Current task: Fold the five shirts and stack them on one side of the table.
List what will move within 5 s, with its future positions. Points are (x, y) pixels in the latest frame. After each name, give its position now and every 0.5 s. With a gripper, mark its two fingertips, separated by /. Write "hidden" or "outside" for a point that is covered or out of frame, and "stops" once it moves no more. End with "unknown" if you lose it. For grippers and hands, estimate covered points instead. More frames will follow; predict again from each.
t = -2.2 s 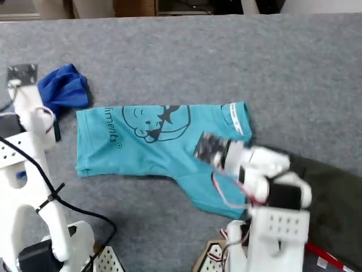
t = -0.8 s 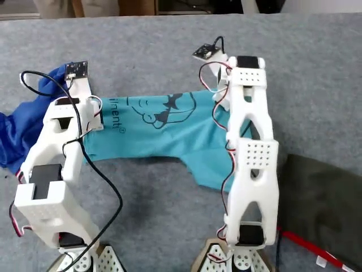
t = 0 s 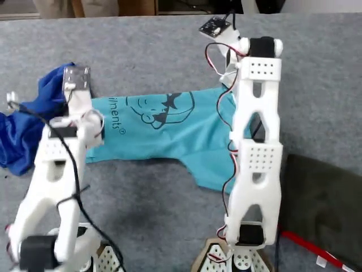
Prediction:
left gripper: (101, 140)/(95, 141) (100, 152)/(94, 153) stops
right gripper: (239, 96)/(242, 93) (247, 120)/(250, 117) (229, 148)/(232, 146) (224, 152)/(227, 150) (225, 144)/(228, 141) (229, 132)/(232, 129) (224, 138)/(228, 135) (203, 158)/(206, 154) (199, 169)/(203, 165) (201, 170)/(205, 166) (204, 169)/(207, 165)

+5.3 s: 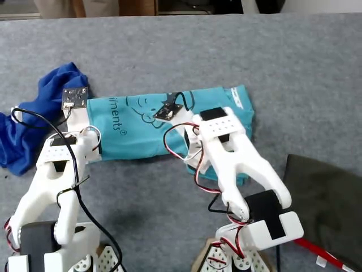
left gripper: (100, 152)/(94, 153) (100, 152)/(94, 153) (98, 149)/(92, 149) (101, 141)/(96, 142) (99, 147)/(94, 148) (93, 134)/(88, 136) (92, 130)/(86, 132) (95, 131)/(90, 135) stops
right gripper: (205, 168)/(209, 165) (206, 169)/(209, 166) (218, 152)/(222, 149) (231, 119)/(234, 116) (240, 121)/(243, 118) (248, 115)/(251, 112) (250, 124)/(254, 121) (240, 157)/(243, 153) (222, 186)/(223, 177) (222, 187)/(223, 172) (221, 181)/(221, 173)

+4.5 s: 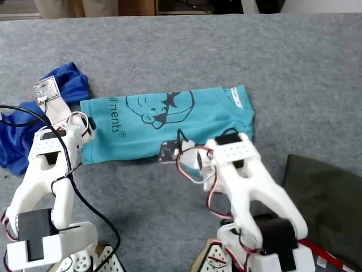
teal printed T-shirt: (173, 128) (173, 128) (172, 128) (171, 128) (170, 127) (168, 125) (166, 123) stops
right gripper: (222, 187)/(223, 172) (221, 181)/(221, 173) (222, 174)/(222, 169) (226, 164)/(226, 160) (225, 150)/(226, 146) (219, 131)/(219, 127) (212, 112)/(212, 107) (213, 125)/(214, 118) (211, 137)/(213, 130) (204, 129)/(205, 124) (197, 121)/(198, 116)

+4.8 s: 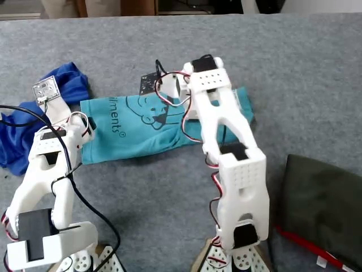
teal printed T-shirt: (166, 123) (166, 123) (166, 123) (166, 123) (166, 123) (165, 123) (167, 123) (179, 121) (193, 118) (203, 115) (206, 113)
left gripper: (95, 131)/(90, 135) (95, 131)/(90, 135) (96, 129)/(89, 133) (95, 132)/(85, 135) (95, 136)/(82, 137) (94, 137)/(83, 138) (98, 133)/(94, 134) (130, 122)/(126, 122) (169, 110)/(165, 109) (208, 110)/(204, 109) (228, 111)/(224, 109)
right gripper: (200, 120)/(200, 114) (193, 124)/(195, 119) (230, 91)/(231, 86) (234, 94)/(235, 89) (237, 97)/(240, 93) (242, 97)/(245, 93) (251, 92)/(254, 89) (280, 83)/(285, 82) (305, 90)/(309, 91) (308, 92)/(313, 94) (314, 94)/(318, 95)

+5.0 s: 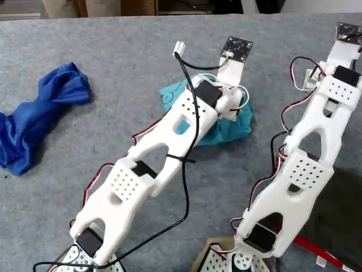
left gripper: (228, 111)/(224, 109) (235, 116)/(227, 112) (216, 90)/(204, 90) (159, 92)/(151, 94) (137, 97)/(130, 99) (137, 96)/(130, 98) (137, 96)/(130, 98) (137, 96)/(130, 98) (137, 96)/(130, 98) (138, 97)/(131, 98) (139, 97)/(133, 98)
right gripper: (314, 94)/(318, 95) (314, 94)/(318, 95) (311, 94)/(315, 95) (248, 94)/(252, 93) (212, 103)/(216, 100) (208, 106)/(212, 103) (210, 109)/(214, 106) (223, 114)/(227, 111) (244, 127)/(248, 124) (249, 132)/(253, 130) (249, 135)/(254, 133)

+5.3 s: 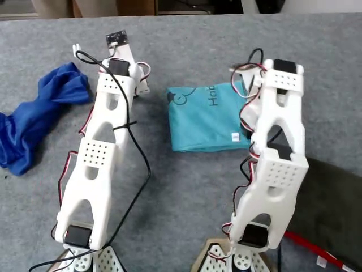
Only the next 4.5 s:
left gripper: (140, 97)/(134, 99) (176, 98)/(170, 99) (179, 99)/(174, 99) (176, 98)/(171, 98) (175, 99)/(169, 99) (180, 109)/(174, 108) (177, 112)/(168, 111) (173, 103)/(159, 103) (179, 105)/(162, 106) (176, 106)/(168, 107)
right gripper: (249, 137)/(254, 135) (252, 112)/(257, 109) (246, 105)/(250, 103) (245, 102)/(250, 100) (246, 104)/(252, 101) (239, 124)/(251, 119) (240, 128)/(255, 122) (244, 124)/(260, 118) (240, 129)/(257, 123) (241, 132)/(250, 127)

